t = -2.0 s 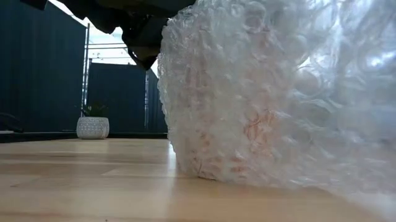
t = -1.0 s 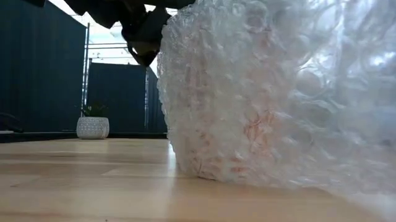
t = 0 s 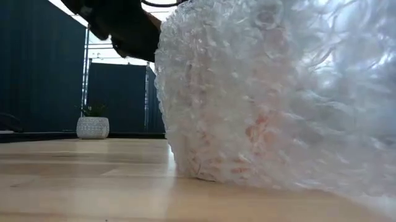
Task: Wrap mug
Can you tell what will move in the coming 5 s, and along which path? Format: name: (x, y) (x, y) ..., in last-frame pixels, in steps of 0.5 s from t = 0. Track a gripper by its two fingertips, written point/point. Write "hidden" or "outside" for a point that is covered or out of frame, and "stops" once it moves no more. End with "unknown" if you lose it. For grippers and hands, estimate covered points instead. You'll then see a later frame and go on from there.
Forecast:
left gripper: (201, 65)/(207, 40) (198, 82)/(207, 57) (194, 98)/(207, 74) (192, 111)/(204, 88) (189, 124)/(202, 102) (191, 95)/(201, 75) (195, 55)/(201, 37) (221, 31)/(215, 25) (232, 40)/(226, 34) (233, 40)/(227, 35) (235, 40)/(228, 36)

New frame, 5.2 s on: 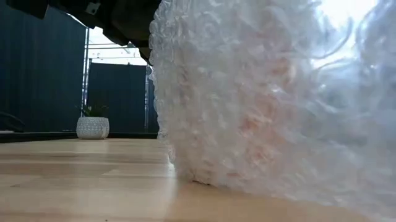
bubble-wrapped mug: (272, 90) (279, 91) (286, 92) (293, 93) (296, 93) (297, 93) (301, 93) stops
left gripper: (235, 40)/(229, 37) (246, 34)/(240, 34) (257, 28)/(250, 31) (269, 25)/(263, 30) (274, 27)/(268, 32) (276, 28)/(270, 33) (280, 30)/(274, 35) stops

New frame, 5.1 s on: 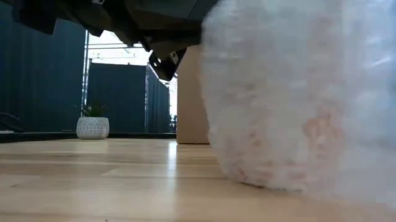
bubble-wrapped mug: (303, 93) (302, 93) (302, 93) (316, 93) (337, 6) hidden hidden hidden hidden hidden hidden

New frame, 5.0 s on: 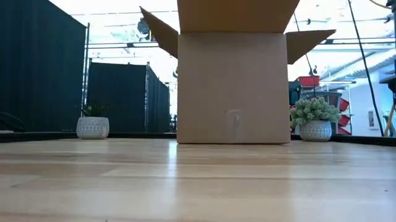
left gripper: outside outside outside outside (108, 46)/(104, 49) (100, 46)/(97, 49) (93, 46)/(90, 49) stops
right gripper: outside (317, 22)/(320, 25) (314, 24)/(316, 27) (308, 27)/(311, 30) (303, 30)/(305, 33) (305, 39)/(307, 43) (307, 49)/(309, 52) (309, 50)/(311, 54) (312, 50)/(314, 53) stops

